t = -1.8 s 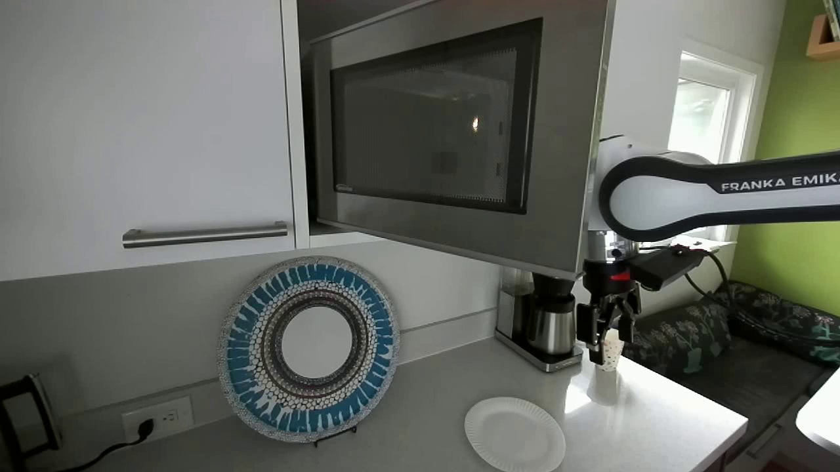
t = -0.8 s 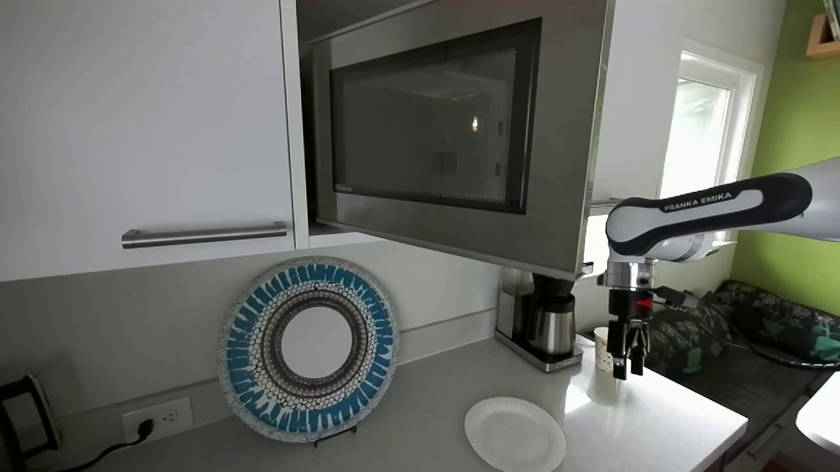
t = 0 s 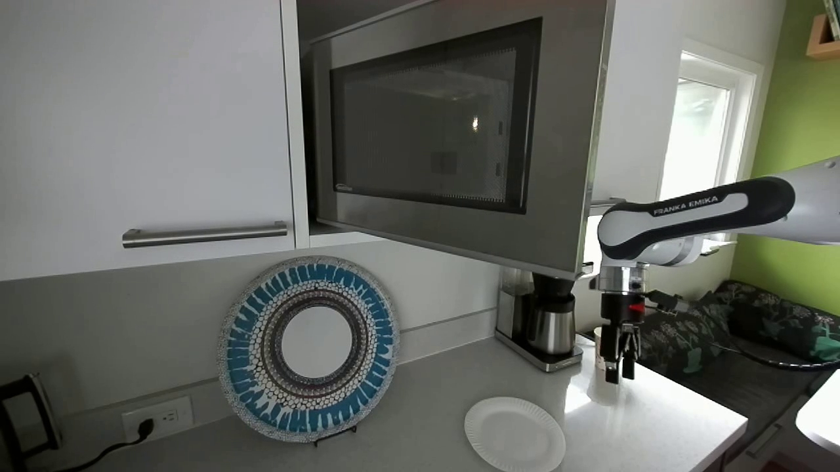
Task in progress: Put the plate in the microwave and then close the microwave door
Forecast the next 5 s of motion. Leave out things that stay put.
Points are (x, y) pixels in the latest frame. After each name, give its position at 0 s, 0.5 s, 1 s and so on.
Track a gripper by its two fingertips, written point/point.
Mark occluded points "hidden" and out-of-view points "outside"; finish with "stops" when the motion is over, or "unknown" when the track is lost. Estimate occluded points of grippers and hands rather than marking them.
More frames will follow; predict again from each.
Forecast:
white paper plate: (514, 434) (514, 434) (514, 434) (514, 434) (514, 434) (513, 434) (525, 425) (539, 415) (551, 396) (560, 380) (577, 353)
gripper: (628, 378)/(614, 383) (583, 400)/(565, 404) (570, 414)/(551, 415) (562, 420)/(543, 415) (553, 425)/(541, 420) (544, 426)/(542, 425) (540, 411)/(540, 411) (568, 401)/(568, 400) (582, 384)/(582, 384) (588, 372)/(588, 372) (623, 336)/(623, 336)

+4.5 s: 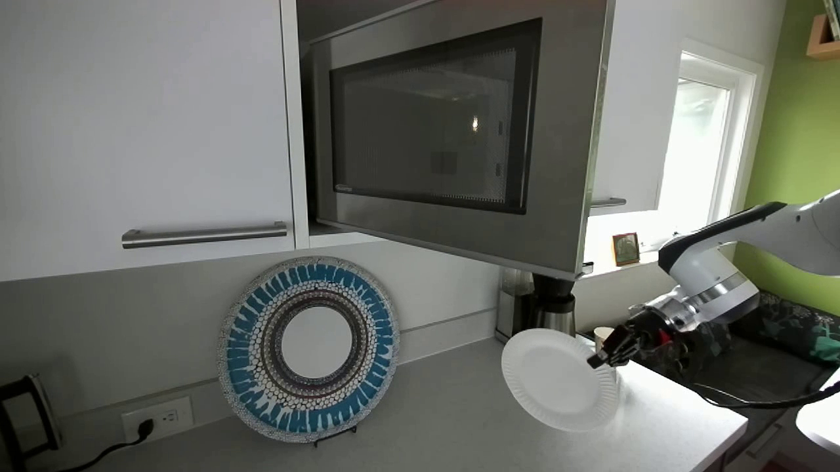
white paper plate: (560, 379) (578, 351) (596, 324) (607, 299) (605, 278) (598, 259) (588, 240) (559, 213) (517, 189) (498, 177) (488, 174)
gripper: (590, 369)/(590, 369) (624, 334)/(625, 333) (636, 298)/(636, 298) (633, 298)/(633, 298) (623, 278)/(624, 278) (606, 245)/(606, 244) (604, 243)/(605, 242) (587, 222)/(588, 222) (553, 201)/(553, 201) (543, 194)/(543, 193) (532, 190)/(532, 189)

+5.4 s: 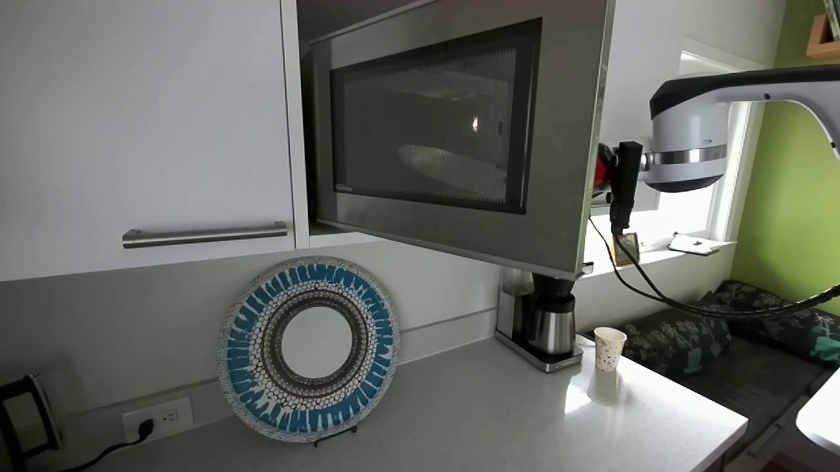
white paper plate: (462, 172) (440, 172) (425, 180) (420, 180) (415, 180) (402, 180) (390, 181) (382, 181) stops
gripper: (506, 187)/(506, 186) (486, 186)/(486, 186) (472, 193)/(472, 192) (473, 192)/(472, 192) (461, 190)/(461, 189) (445, 186)/(445, 186) (439, 188)/(438, 187) (431, 184)/(431, 182) (433, 185)/(428, 158) (441, 186)/(432, 143) (451, 192)/(440, 149)

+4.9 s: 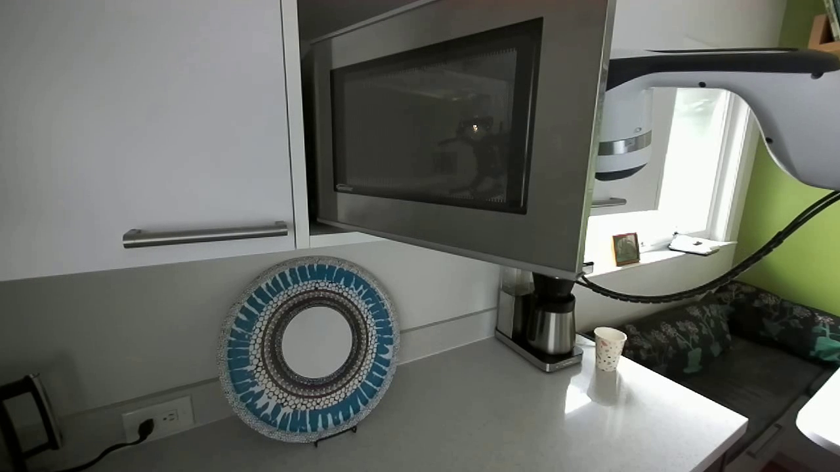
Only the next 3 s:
gripper: (448, 191)/(438, 148) (480, 202)/(467, 164) (490, 198)/(480, 163) (498, 199)/(486, 168) (553, 168)/(546, 147) (577, 112)/(580, 94) (550, 60)/(560, 34)

